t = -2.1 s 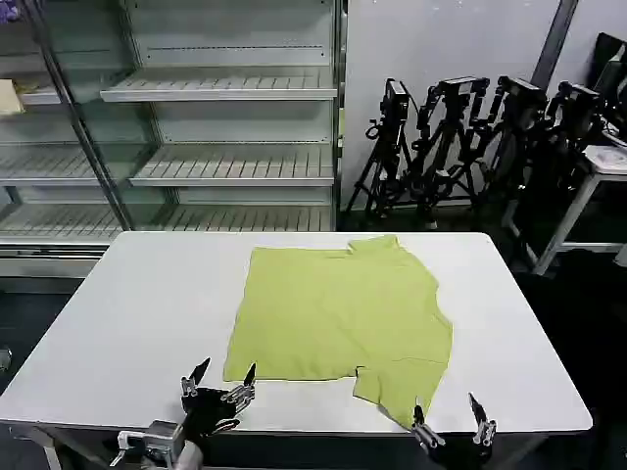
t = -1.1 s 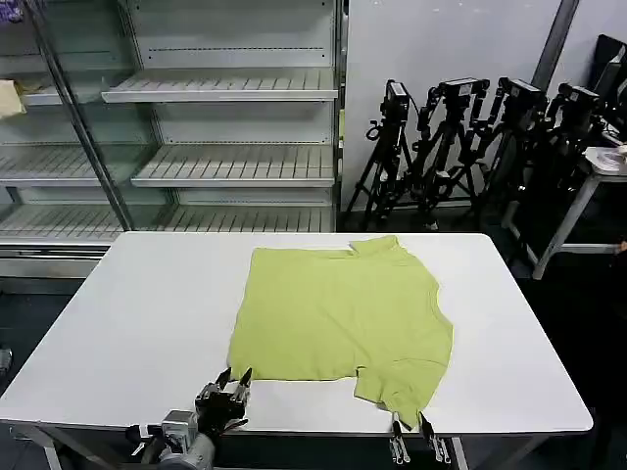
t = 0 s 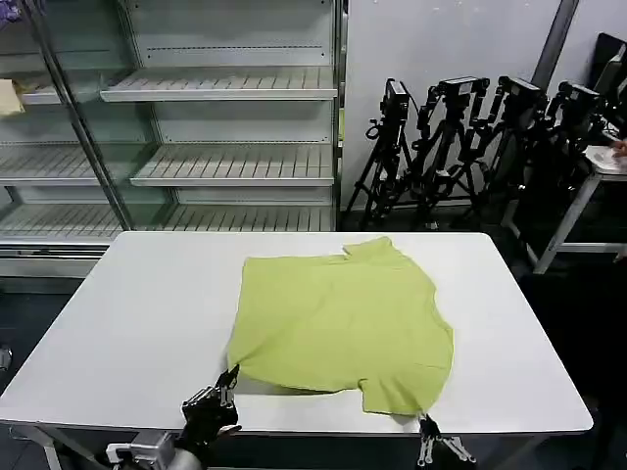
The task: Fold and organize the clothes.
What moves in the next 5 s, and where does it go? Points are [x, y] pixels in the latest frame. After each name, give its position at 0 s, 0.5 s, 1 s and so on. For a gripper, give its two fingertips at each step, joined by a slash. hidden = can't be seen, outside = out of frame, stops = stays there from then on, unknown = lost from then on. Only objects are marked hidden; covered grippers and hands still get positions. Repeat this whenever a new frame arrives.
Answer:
lime green T-shirt: [340, 323] [337, 322] [336, 316] [335, 313] [334, 309] stops
robot's left gripper: [233, 363]/[234, 363] [228, 354]/[229, 354] [233, 346]/[234, 346] [238, 342]/[238, 342] [242, 332]/[243, 332] [242, 320]/[243, 320] [226, 319]/[257, 317] [219, 329]/[251, 325] [212, 328]/[243, 321] [207, 324]/[231, 310] [194, 313]/[214, 296]
robot's right gripper: [427, 399]/[427, 399] [440, 367]/[440, 367] [429, 330]/[429, 330] [421, 303]/[421, 303] [409, 295]/[409, 295] [401, 292]/[401, 292] [384, 300]/[416, 294] [399, 313]/[433, 305] [407, 330]/[441, 323] [410, 337]/[443, 331] [411, 339]/[445, 333]

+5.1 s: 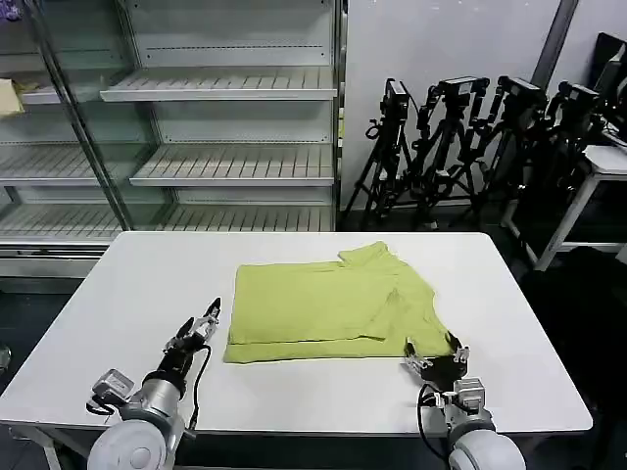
lime green T-shirt: [334, 306] [334, 306] [334, 306] [337, 308] [343, 315] [349, 331] [354, 343] stops
robot's left gripper: [191, 313]/[213, 296] [192, 320]/[228, 316] [240, 336]/[241, 336] [243, 353]/[244, 353] [244, 362]/[245, 362] [238, 376]/[239, 376] [216, 397]/[254, 401] [204, 366]/[245, 368] [207, 332]/[245, 332] [221, 302]/[255, 301] [233, 290]/[264, 290]
robot's right gripper: [411, 339]/[445, 333] [410, 339]/[444, 334] [411, 339]/[445, 334] [428, 338]/[428, 338] [432, 342]/[432, 342] [445, 360]/[445, 360] [432, 379]/[472, 372] [436, 350]/[478, 344] [426, 311]/[464, 308] [405, 276]/[438, 272] [399, 266]/[429, 263]

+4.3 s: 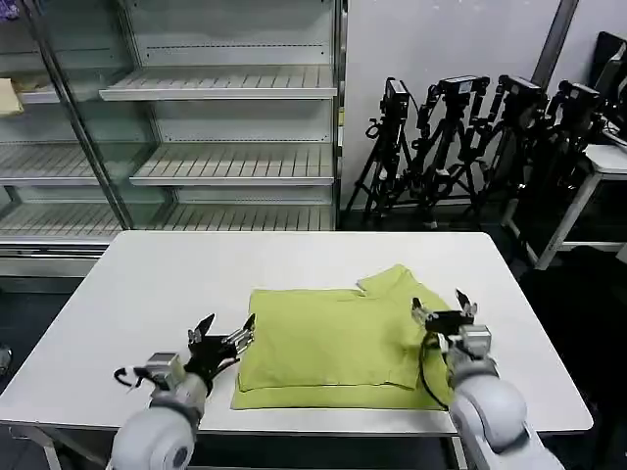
lime green T-shirt: [355, 345] [355, 345] [355, 345] [355, 344] [355, 344] [355, 343] [353, 344] [353, 354] [353, 367] stops
robot's left gripper: [216, 313]/[251, 312] [230, 294]/[262, 294] [238, 287]/[268, 287] [255, 291]/[257, 291] [261, 296]/[262, 296] [257, 289]/[258, 289] [250, 288]/[251, 288] [244, 307]/[246, 307] [247, 330]/[248, 330] [234, 336]/[269, 345] [223, 329]/[260, 335]
robot's right gripper: [414, 286]/[449, 283] [400, 268]/[431, 265] [397, 265]/[426, 262] [398, 270]/[398, 270] [393, 271]/[393, 271] [402, 253]/[402, 253] [411, 251]/[411, 251] [424, 278]/[424, 278] [429, 309]/[429, 309] [419, 324]/[455, 323] [433, 325]/[472, 324]

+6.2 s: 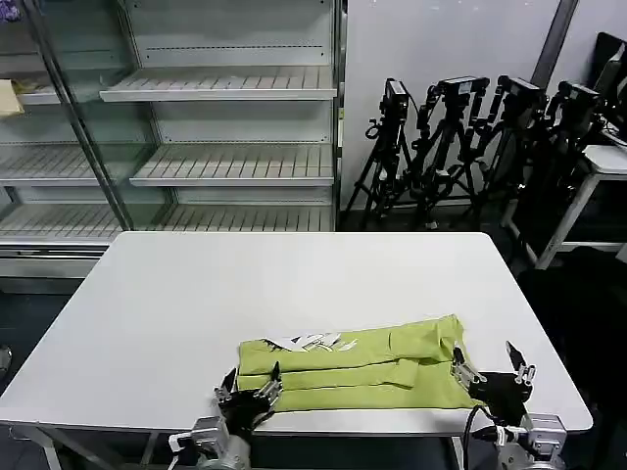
lime green T-shirt: [355, 370] [346, 370] [322, 370] [298, 369] [289, 368] [305, 367] [321, 366] [331, 366] stops
robot's left gripper: [236, 364]/[272, 358] [255, 360]/[257, 360] [252, 356]/[253, 355] [195, 345]/[197, 345] [186, 328]/[187, 328] [249, 320]/[250, 319] [307, 321]/[308, 320] [349, 332]/[352, 329] [351, 345]/[374, 330] [325, 329]/[349, 314] [237, 319]/[269, 313]
robot's right gripper: [459, 338]/[503, 338] [460, 338]/[505, 338] [464, 337]/[510, 338] [466, 335]/[513, 337] [470, 340]/[517, 341] [474, 345]/[521, 346] [474, 344]/[521, 345] [474, 344]/[520, 345] [473, 344]/[518, 345] [470, 342]/[515, 343] [463, 342]/[508, 342]

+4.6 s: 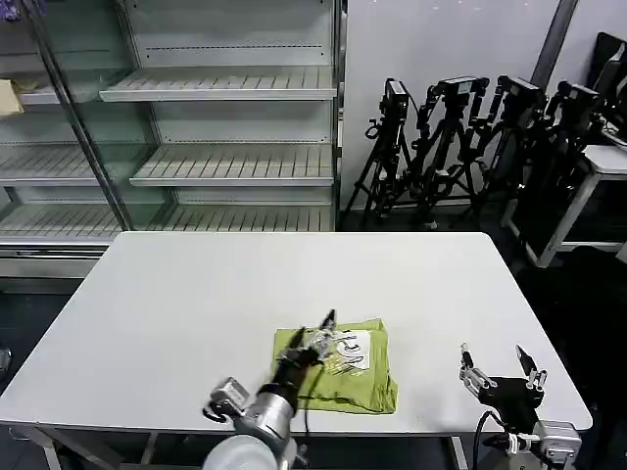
lime green T-shirt: [333, 368] [333, 368] [333, 368] [333, 368] [333, 368] [335, 368] [312, 359] [248, 338] [185, 318] [191, 311] [242, 313]
robot's left gripper: [313, 326]/[337, 311] [222, 318]/[256, 315] [220, 325]/[252, 326] [255, 352]/[279, 345] [275, 357]/[296, 345] [291, 351]/[292, 350] [292, 349]/[293, 348] [276, 346]/[276, 346] [162, 314]/[163, 313] [172, 296]/[174, 296] [283, 321]/[285, 322]
robot's right gripper: [468, 342]/[514, 343] [464, 342]/[508, 341] [467, 344]/[513, 344] [475, 349]/[522, 349] [478, 351]/[527, 351] [480, 352]/[528, 352] [481, 353]/[531, 353] [481, 351]/[530, 352] [472, 344]/[519, 344] [474, 340]/[521, 340] [476, 343]/[525, 344]

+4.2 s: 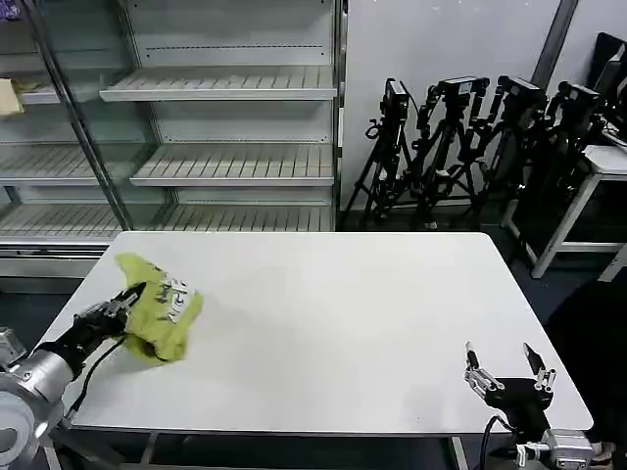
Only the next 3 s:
lime green T-shirt: [160, 309] [211, 312] [263, 314] [295, 316] [297, 319] [299, 322] [300, 323]
robot's left gripper: [137, 287]/[139, 286] [220, 317]/[222, 318] [297, 315]/[326, 325] [328, 295]/[360, 303] [256, 283]/[292, 287] [171, 304]/[215, 306] [158, 317]/[205, 319]
robot's right gripper: [472, 341]/[519, 341] [477, 340]/[525, 340] [476, 343]/[524, 343] [474, 337]/[524, 336] [459, 328]/[507, 324] [434, 320]/[479, 314] [427, 318]/[472, 312]

